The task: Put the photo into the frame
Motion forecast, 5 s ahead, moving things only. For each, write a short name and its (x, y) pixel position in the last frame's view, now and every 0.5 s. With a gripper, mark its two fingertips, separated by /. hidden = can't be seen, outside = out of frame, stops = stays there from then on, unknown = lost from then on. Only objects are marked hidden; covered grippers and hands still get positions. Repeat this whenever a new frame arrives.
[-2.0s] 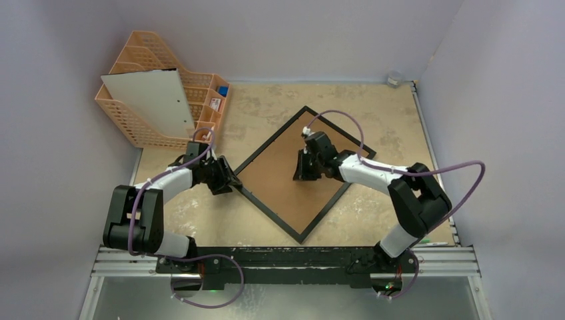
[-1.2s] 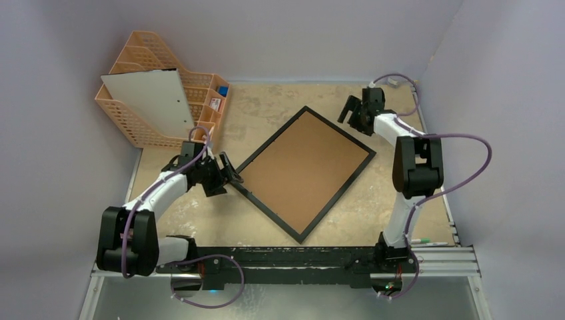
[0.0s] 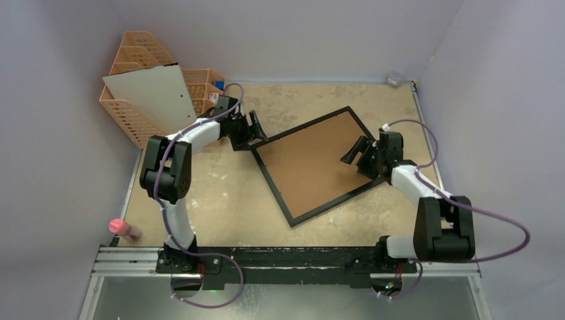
black picture frame with brown backing: (322, 164) (322, 164) (322, 164) (323, 163) (311, 162) (309, 167) (309, 167) (310, 168) (319, 171) (328, 164) (328, 164)
robot's left gripper: (252, 148)/(268, 140) (251, 153)/(271, 148) (255, 172)/(274, 166) (261, 156)/(279, 150) (264, 125)/(282, 122) (258, 115)/(278, 113) (235, 153)/(255, 147) (243, 180)/(262, 172) (256, 167)/(265, 162) (262, 150)/(271, 146) (260, 152)/(267, 150)
robot's right gripper: (342, 159)/(357, 169) (362, 118)/(381, 132) (362, 133)/(380, 144) (362, 149)/(380, 159) (343, 175)/(359, 187) (359, 140)/(376, 155) (338, 111)/(357, 118) (331, 135)/(347, 139) (336, 149)/(347, 154) (324, 140)/(336, 145) (269, 152)/(273, 152)

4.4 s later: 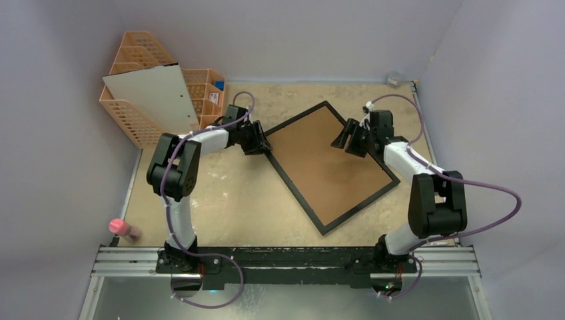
robot's right gripper: (331, 145)/(344, 150) (272, 150)/(276, 150) (268, 156)/(271, 157) (274, 156)/(275, 156) (279, 154)/(279, 154) (275, 154)/(276, 154) (273, 156)/(273, 156) (274, 156)/(274, 156) (276, 156)/(276, 156) stops

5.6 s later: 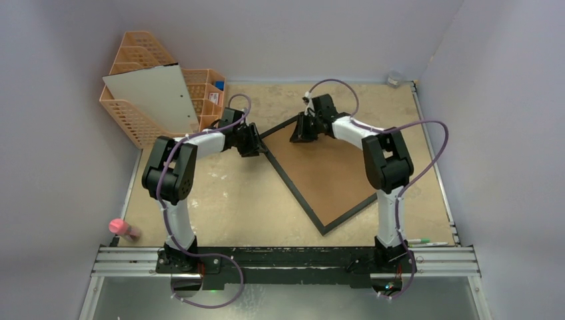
black picture frame with brown backing: (328, 164) (328, 164) (327, 164) (318, 165) (306, 166) stops
robot's left gripper: (259, 154)/(267, 150) (258, 157)/(271, 149) (267, 160)/(279, 151) (265, 144)/(276, 135) (256, 147)/(270, 140) (256, 158)/(265, 153) (258, 160)/(263, 157) stops
robot's right gripper: (292, 140)/(294, 140) (350, 116)/(367, 126) (352, 137)/(369, 147) (345, 147)/(361, 157) (336, 145)/(353, 156) (270, 153)/(276, 155) (256, 163)/(257, 163) (259, 164)/(260, 164) stops

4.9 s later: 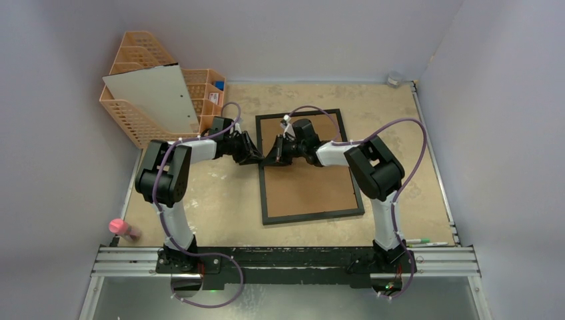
robot's left gripper: (258, 160)/(263, 157) (258, 160)/(263, 157) (258, 160)/(263, 157) (258, 160)/(262, 157) (258, 160)/(262, 157) (258, 160)/(262, 157) (253, 162)/(264, 155) (257, 174)/(263, 170) stops
robot's right gripper: (262, 164)/(262, 164) (262, 165)/(263, 165) (264, 165)/(264, 165) (265, 164)/(265, 164) (267, 166)/(268, 166) (275, 162)/(275, 162) (260, 194)/(263, 193) (260, 199)/(261, 198) (265, 196)/(266, 196) (268, 197)/(269, 197) (269, 193)/(273, 194)

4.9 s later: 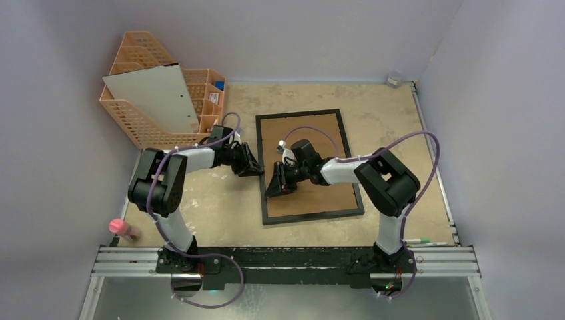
robot's left gripper: (258, 173)/(262, 170) (256, 174)/(263, 169) (256, 167)/(267, 160) (260, 152)/(271, 145) (270, 139)/(281, 134) (292, 125)/(301, 121) (272, 120)/(284, 115) (227, 140)/(237, 135) (234, 165)/(242, 160) (241, 170)/(247, 165) (241, 170)/(246, 165)
robot's right gripper: (268, 195)/(271, 195) (298, 172)/(306, 173) (339, 150)/(359, 160) (339, 166)/(359, 175) (332, 179)/(349, 187) (317, 197)/(330, 205) (326, 173)/(340, 180) (260, 157)/(269, 158) (246, 172)/(248, 173) (251, 173)/(253, 173) (257, 168)/(258, 168)

